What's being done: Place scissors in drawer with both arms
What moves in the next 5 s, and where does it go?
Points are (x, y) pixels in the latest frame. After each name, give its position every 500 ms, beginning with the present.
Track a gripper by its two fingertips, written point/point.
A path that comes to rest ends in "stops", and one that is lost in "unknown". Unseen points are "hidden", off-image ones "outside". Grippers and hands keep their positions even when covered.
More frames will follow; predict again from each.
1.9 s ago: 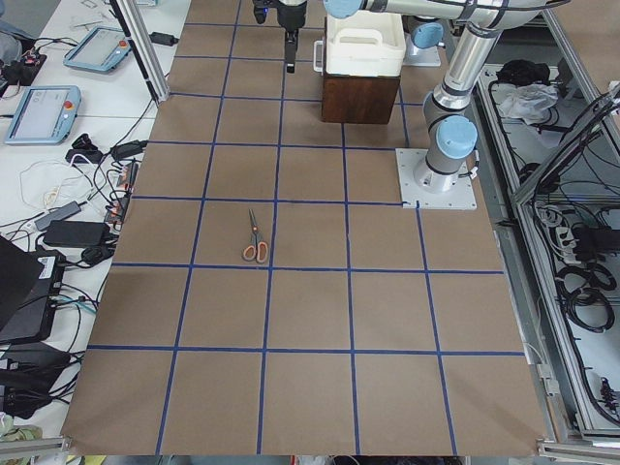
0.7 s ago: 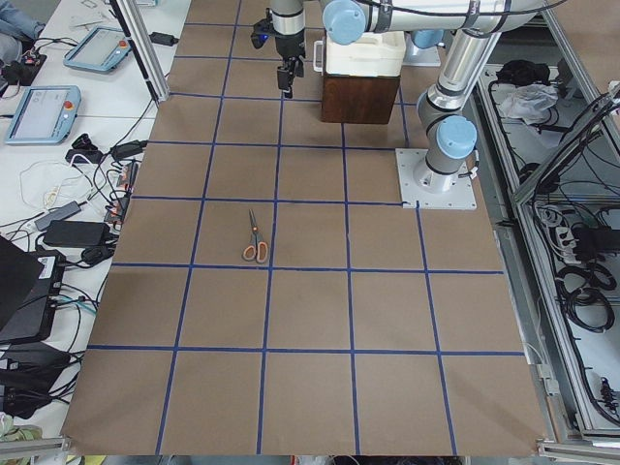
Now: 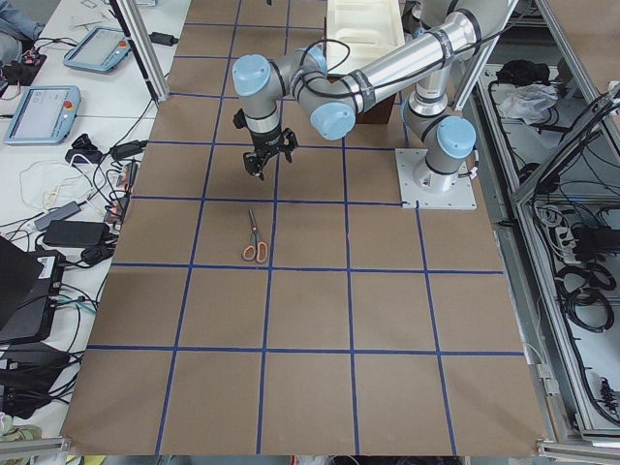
robot's left gripper: (264, 178)/(289, 161) (246, 218)/(275, 210) (239, 231)/(268, 229) (239, 234)/(266, 234) (240, 238)/(265, 239) (245, 243)/(269, 243) (246, 241)/(270, 241) (247, 240)/(268, 240) (252, 241)/(263, 241) (251, 239)/(261, 239) (247, 233)/(257, 233)
robot's right gripper: (271, 6)/outside (271, 31)/(292, 22) (275, 47)/(297, 40) (283, 55)/(305, 48) (290, 61)/(311, 53) (297, 62)/(317, 53) (298, 66)/(318, 57) (300, 69)/(319, 59) (302, 71)/(321, 61) (302, 74)/(320, 64) (291, 74)/(311, 65)

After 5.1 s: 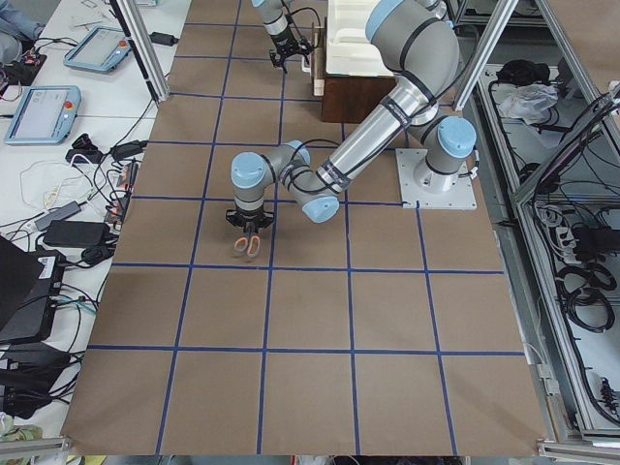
orange-handled scissors: (249, 234) (246, 206) (249, 172) (256, 136) (265, 113) (270, 106) (270, 106) (269, 107) (269, 107) (268, 107) (271, 100)
wooden drawer with white handle: (336, 63) (330, 63) (325, 63) (320, 63) (313, 63) (305, 63) (300, 63) stops
robot's left gripper: (246, 231)/(256, 231) (244, 204)/(254, 205) (243, 174)/(253, 176) (251, 135)/(262, 136) (266, 107)/(276, 107) (266, 106)/(277, 106) (266, 106)/(277, 107) (266, 107)/(277, 107) (266, 107)/(276, 108) (265, 107)/(276, 108) (268, 101)/(278, 101)
robot's right gripper: (289, 74)/(309, 65) (283, 72)/(303, 64) (278, 70)/(299, 62) (273, 70)/(294, 62) (268, 70)/(288, 62) (263, 68)/(284, 61) (258, 69)/(278, 62) (256, 67)/(276, 60) (253, 65)/(274, 58) (250, 64)/(271, 58) (250, 56)/(272, 50)

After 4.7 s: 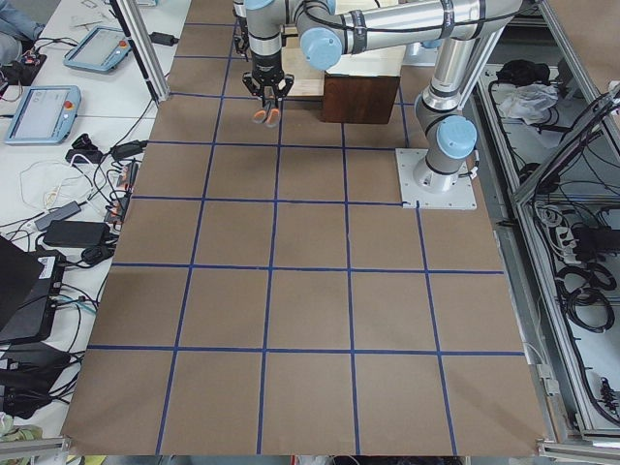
orange-handled scissors: (268, 107) (273, 95) (277, 83) (282, 73) (287, 64) (293, 55) (296, 58) (299, 61) (302, 63) stops
robot's left gripper: (266, 107)/(276, 107) (270, 93)/(281, 94) (278, 76)/(288, 76) (283, 62)/(293, 62) (284, 57)/(293, 57) (289, 57)/(298, 57) (293, 60)/(302, 59) (296, 64)/(304, 63) (299, 65)/(307, 64) (301, 68)/(309, 67) (303, 67)/(311, 66)
robot's right gripper: (250, 63)/(271, 57) (252, 48)/(273, 41) (256, 16)/(274, 6) (268, 0)/outside outside outside outside outside outside outside outside

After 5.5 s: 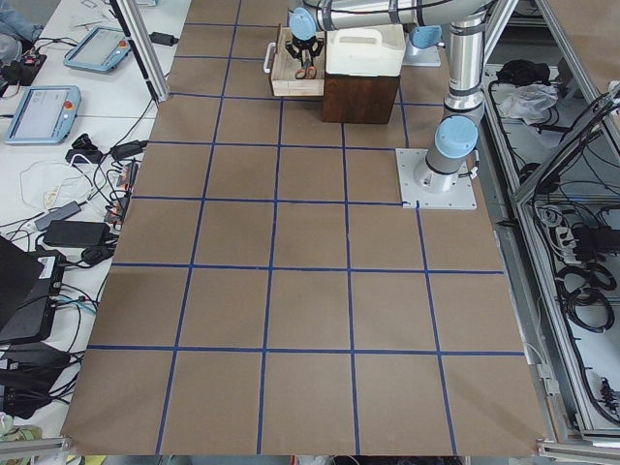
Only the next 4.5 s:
robot's left gripper: (304, 67)/(312, 66) (300, 67)/(316, 65) (297, 58)/(317, 57) (285, 54)/(306, 49) (277, 64)/(297, 52) (285, 73)/(294, 56) (289, 76)/(292, 57) stops

